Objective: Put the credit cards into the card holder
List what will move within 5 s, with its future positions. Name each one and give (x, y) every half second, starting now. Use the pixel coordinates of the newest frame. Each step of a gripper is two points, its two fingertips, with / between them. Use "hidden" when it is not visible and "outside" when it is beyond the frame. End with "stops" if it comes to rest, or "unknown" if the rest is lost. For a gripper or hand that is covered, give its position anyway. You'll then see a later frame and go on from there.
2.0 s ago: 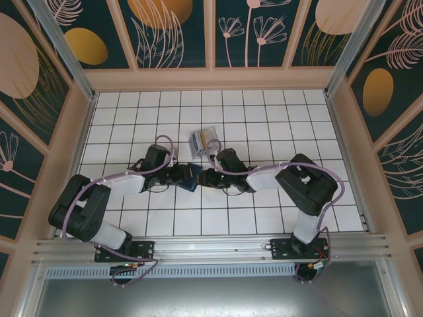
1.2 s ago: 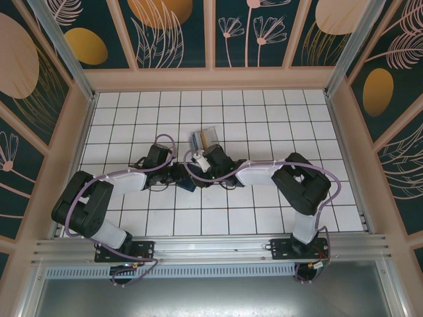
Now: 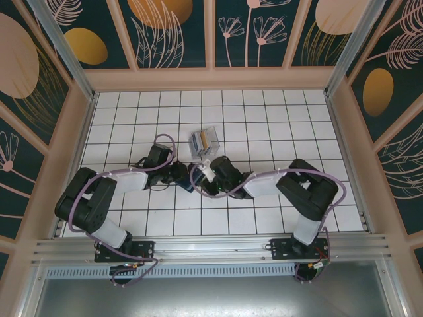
dark blue card holder: (190, 177) (192, 176) (192, 176) (192, 176) (192, 176) (193, 176) (193, 176) (195, 176) (204, 177) (210, 177) (211, 177)
robot's left gripper: (183, 173)/(187, 172) (184, 172)/(187, 171) (185, 172)/(187, 171) (185, 172)/(187, 171) (185, 171)/(187, 170) (185, 171)/(187, 170) (186, 171)/(188, 170) (187, 171)/(189, 170) (187, 173)/(190, 171) (190, 179)/(196, 177) (197, 177)/(204, 175)
robot's right gripper: (202, 183)/(203, 182) (202, 183)/(207, 179) (196, 182)/(200, 178) (200, 185)/(204, 181) (208, 182)/(208, 182) (203, 181)/(208, 177) (201, 182)/(206, 178) (204, 178)/(205, 178) (216, 182)/(217, 182) (219, 177)/(219, 177) (224, 172)/(224, 172)

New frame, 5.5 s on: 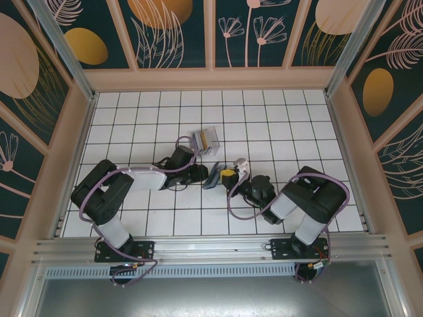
dark blue card holder: (213, 176) (215, 179) (216, 180) (216, 180) (216, 181) (217, 181) (217, 182) (220, 182) (222, 182) stops
robot's left gripper: (200, 176)/(207, 174) (202, 175)/(210, 174) (203, 175)/(212, 174) (204, 175)/(213, 174) (204, 175)/(213, 173) (204, 174)/(214, 173) (204, 174)/(214, 174) (205, 174)/(215, 174) (208, 173)/(218, 173) stops
robot's right gripper: (222, 172)/(222, 172) (222, 173)/(229, 169) (229, 180)/(237, 177) (223, 183)/(230, 179) (230, 184)/(231, 183) (231, 178)/(232, 178) (224, 179)/(225, 177) (229, 180)/(230, 179) (224, 181)/(230, 174) (236, 158)/(244, 160) (229, 179)/(236, 182)

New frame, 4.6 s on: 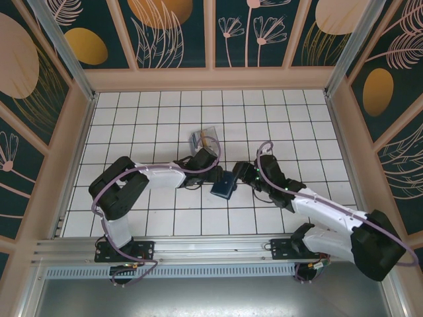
robot's left gripper: (209, 174)/(219, 174) (209, 174)/(219, 174) (209, 174)/(220, 174) (210, 174)/(220, 174) (210, 174)/(221, 174) (211, 174)/(221, 174) (210, 176)/(221, 176) (211, 177)/(222, 178) (215, 187)/(220, 188) stops
robot's right gripper: (235, 167)/(243, 171) (231, 180)/(237, 183) (235, 182)/(236, 182) (235, 181)/(237, 182) (233, 181)/(237, 183) (234, 181)/(234, 182) (230, 181)/(230, 181) (227, 181)/(227, 181) (228, 183)/(228, 183) (228, 184)/(228, 184) (228, 187)/(228, 187)

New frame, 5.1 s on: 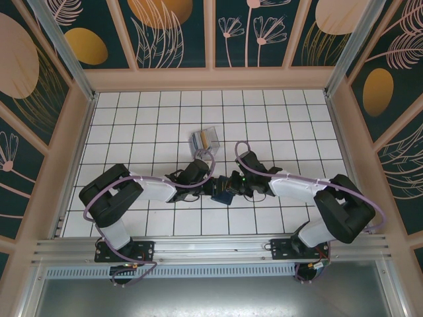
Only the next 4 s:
robot's left gripper: (216, 187)/(221, 188) (216, 187)/(221, 187) (216, 187)/(221, 187) (215, 187)/(221, 187) (206, 183)/(212, 182) (163, 154)/(183, 149) (125, 154)/(152, 153) (109, 155)/(135, 152) (111, 146)/(134, 142)
robot's right gripper: (228, 188)/(228, 188) (227, 187)/(227, 187) (225, 188)/(225, 188) (225, 191)/(225, 191) (219, 189)/(221, 189) (230, 153)/(246, 152) (281, 154)/(307, 156) (295, 151)/(318, 157) (291, 140)/(314, 145)

